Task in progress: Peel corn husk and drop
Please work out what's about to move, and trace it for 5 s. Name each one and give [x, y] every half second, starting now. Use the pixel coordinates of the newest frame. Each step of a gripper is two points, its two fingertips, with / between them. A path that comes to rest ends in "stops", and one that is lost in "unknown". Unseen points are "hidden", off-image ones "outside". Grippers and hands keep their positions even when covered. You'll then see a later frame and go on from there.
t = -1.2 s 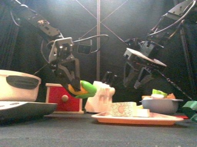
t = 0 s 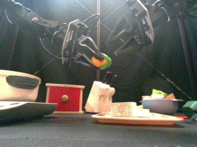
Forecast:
toy corn with green husk: [102, 61] [102, 60] [102, 60] [102, 61] [101, 61] [100, 62] [99, 63] [98, 65] [98, 65] [99, 66] [99, 68]
left gripper: [104, 59]/[95, 66] [104, 58]/[96, 65] [105, 58]/[96, 65] [104, 58]/[95, 65] [103, 59]/[95, 66] [102, 62]/[93, 68] [100, 63]/[92, 69] [100, 64]/[91, 70] [100, 64]/[91, 71] [100, 65]/[91, 72] [100, 67]/[92, 73]
right gripper: [107, 45]/[116, 54] [104, 52]/[113, 60] [102, 54]/[110, 61] [101, 54]/[110, 62] [101, 54]/[109, 62] [104, 57]/[108, 59] [104, 56]/[108, 60] [103, 55]/[108, 60] [100, 53]/[108, 61] [97, 56]/[106, 63] [98, 57]/[105, 63]

